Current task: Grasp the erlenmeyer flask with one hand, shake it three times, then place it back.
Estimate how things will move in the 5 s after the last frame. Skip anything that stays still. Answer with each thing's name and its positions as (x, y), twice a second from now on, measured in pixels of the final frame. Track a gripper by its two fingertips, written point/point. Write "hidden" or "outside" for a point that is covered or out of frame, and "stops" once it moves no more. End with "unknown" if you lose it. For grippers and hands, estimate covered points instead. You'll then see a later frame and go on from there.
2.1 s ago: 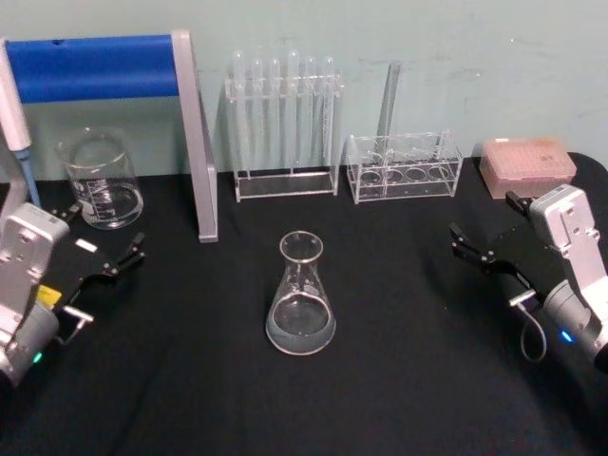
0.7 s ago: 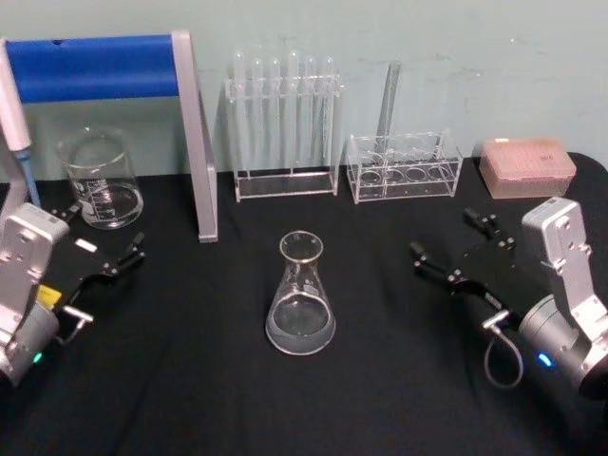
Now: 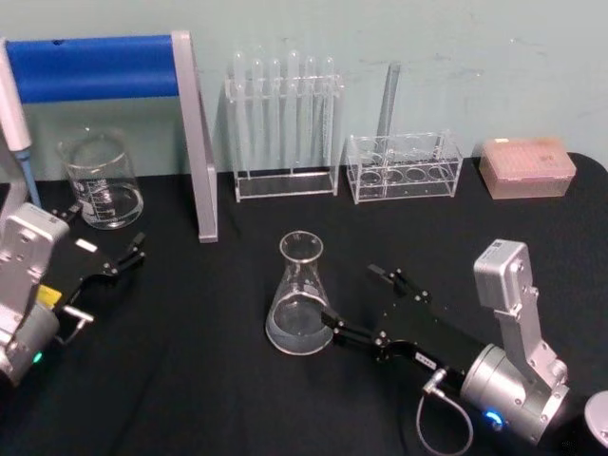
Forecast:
glass erlenmeyer flask: (301, 297) (301, 297) (301, 297) (301, 297) (302, 296) (304, 294) (307, 286) (314, 258) (319, 240) (307, 252) (285, 274)
robot's right gripper: (329, 309)/(373, 269) (307, 300)/(351, 258) (281, 279)/(325, 239) (272, 269)/(316, 230) (271, 269)/(315, 230) (279, 260)/(305, 237) (284, 255)/(304, 238) (293, 220)/(315, 201) (298, 198)/(321, 179) (299, 202)/(322, 184) (297, 205)/(320, 187)

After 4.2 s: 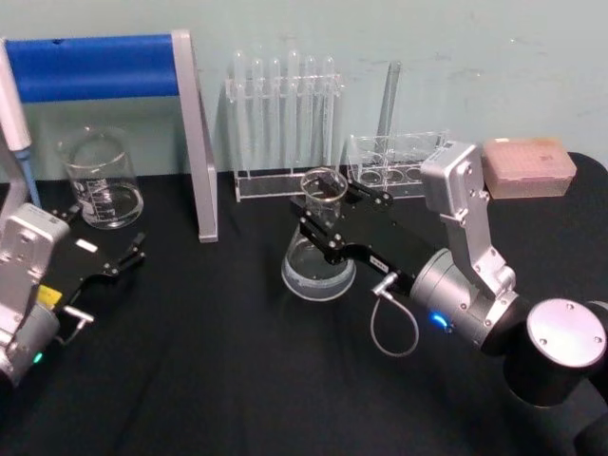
glass erlenmeyer flask: (320, 238) (298, 260) (276, 283) (256, 303) (242, 317) (286, 273) (354, 220) (363, 216) (338, 231) (269, 280) (253, 298)
robot's right gripper: (298, 199)/(321, 180) (299, 203)/(322, 185) (282, 216)/(305, 197) (218, 275)/(239, 249) (186, 313)/(206, 283) (251, 237)/(273, 215) (342, 176)/(366, 161) (377, 163)/(402, 150) (324, 187)/(348, 171) (243, 241)/(266, 219) (223, 262)/(244, 238)

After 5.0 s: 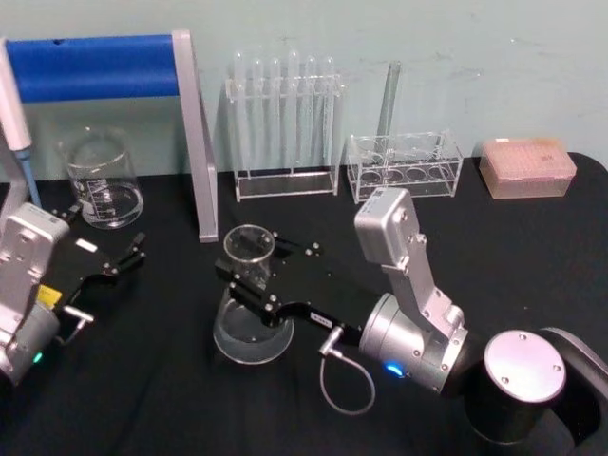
glass erlenmeyer flask: (253, 298) (308, 261) (363, 224) (397, 199) (347, 225) (294, 261) (263, 295) (289, 269) (356, 219) (375, 208) (357, 218)
robot's right gripper: (223, 262)/(244, 238) (292, 199)/(315, 182) (365, 159)/(390, 147) (394, 152)/(419, 141) (338, 176)/(362, 162) (271, 220)/(294, 201) (223, 273)/(245, 248) (260, 230)/(283, 209) (344, 172)/(369, 158) (400, 151)/(426, 140) (380, 160)/(406, 148)

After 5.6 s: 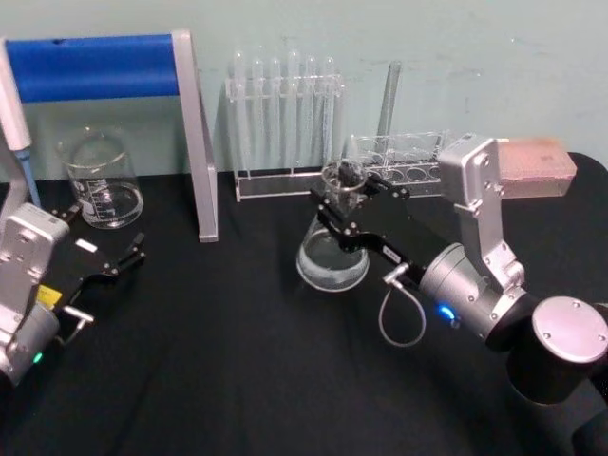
glass erlenmeyer flask: (335, 230) (319, 253) (313, 271) (311, 284) (309, 292) stops
robot's right gripper: (317, 189)/(341, 173) (299, 213)/(321, 196) (293, 233)/(315, 215) (291, 247)/(312, 229) (289, 255)/(310, 237) (288, 259)/(309, 242) (288, 260)/(309, 242) (278, 269)/(320, 234) (280, 273)/(326, 234) (310, 307)/(350, 262) (370, 276)/(416, 238)

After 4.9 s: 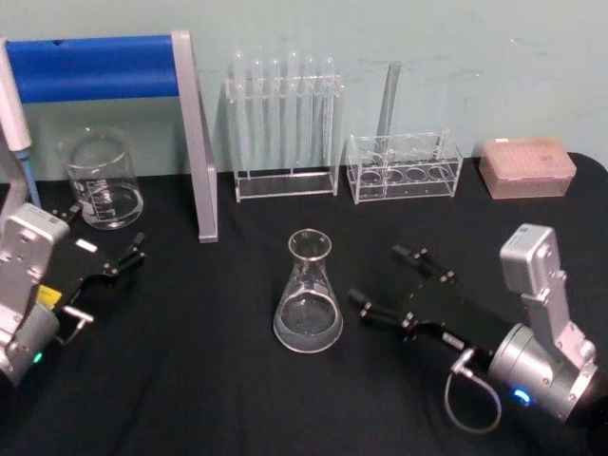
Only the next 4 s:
robot's right gripper: (356, 290)/(399, 249) (421, 212)/(476, 189) (422, 221)/(476, 201) stops

